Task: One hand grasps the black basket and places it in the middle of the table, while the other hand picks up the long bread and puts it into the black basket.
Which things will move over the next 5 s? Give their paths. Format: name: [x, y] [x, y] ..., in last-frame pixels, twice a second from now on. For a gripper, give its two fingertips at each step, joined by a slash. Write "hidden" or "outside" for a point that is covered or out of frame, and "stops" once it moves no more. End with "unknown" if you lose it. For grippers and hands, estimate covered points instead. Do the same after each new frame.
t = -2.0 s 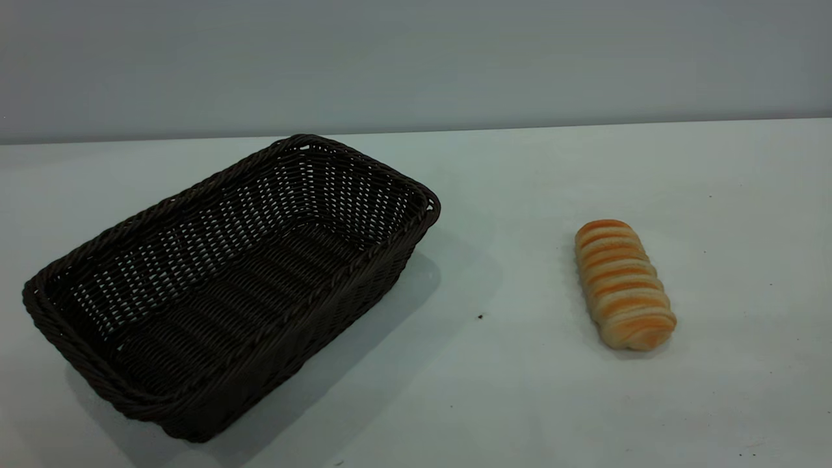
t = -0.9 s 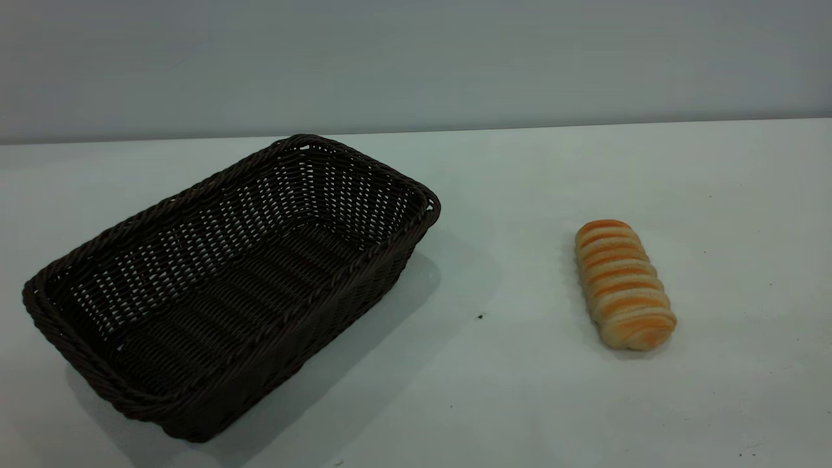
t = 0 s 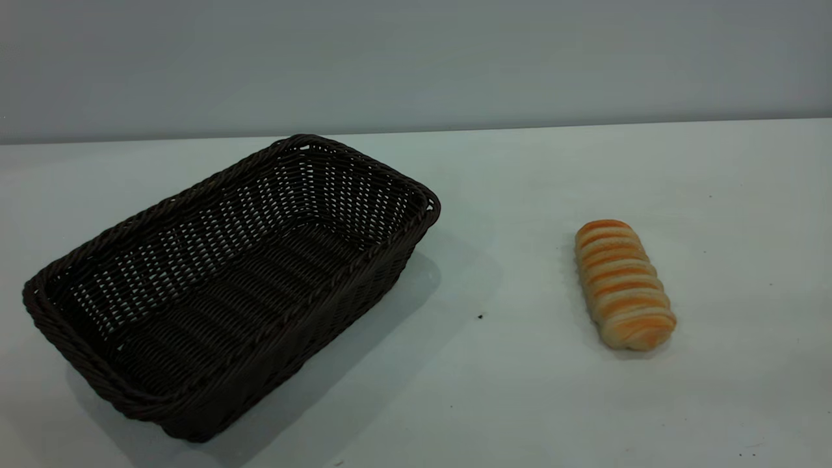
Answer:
black wicker basket: [234, 286] [234, 286] [234, 286] [234, 286] [234, 286] [234, 286] [233, 287] [230, 296] [243, 299] [271, 293] [311, 305]
robot's left gripper: outside outside outside outside [17, 330]/[75, 284] [17, 343]/[76, 296] [40, 376]/[97, 332] [75, 386]/[100, 366] [75, 358]/[91, 350] [113, 250]/[129, 250] [180, 274]/[195, 275]

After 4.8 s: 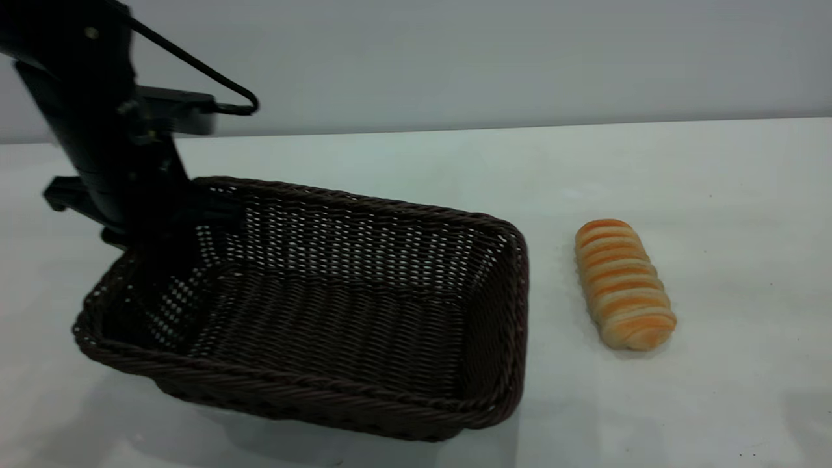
long striped bread: [624, 285] [624, 285] [624, 285] [624, 285] [624, 285] [624, 285] [624, 285] [624, 285] [613, 284] [569, 272] [493, 247]
robot's left gripper: [174, 267]/[189, 269] [172, 278]/[188, 278] [172, 286]/[191, 286] [145, 274]/[201, 272] [109, 182]/[177, 176] outside outside outside outside outside outside
robot's right gripper: outside outside outside outside outside [759, 219]/[797, 233] [693, 265]/[728, 274] [653, 284]/[687, 287] [629, 308]/[666, 312] [625, 293]/[628, 293] [606, 90]/[609, 90]

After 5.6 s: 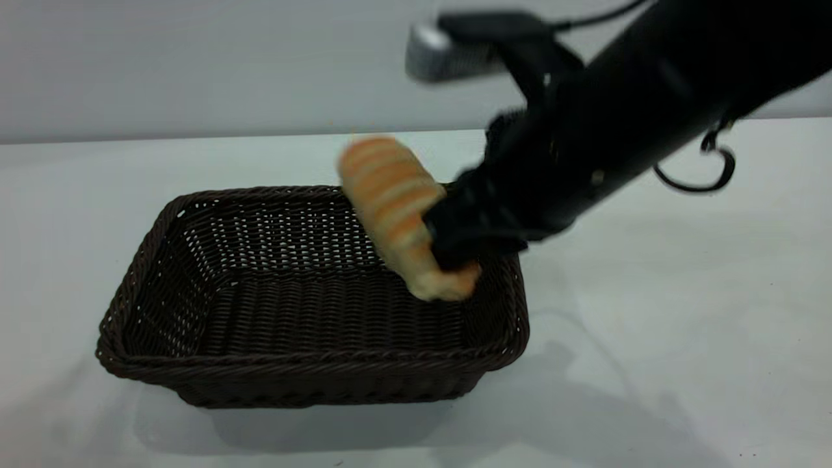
long striped bread: [408, 218] [410, 302] [405, 309] stops
robot's right gripper: [443, 250]/[446, 249] [402, 264]/[429, 254] [381, 101]/[416, 87] [737, 8]/outside outside outside outside outside outside outside outside

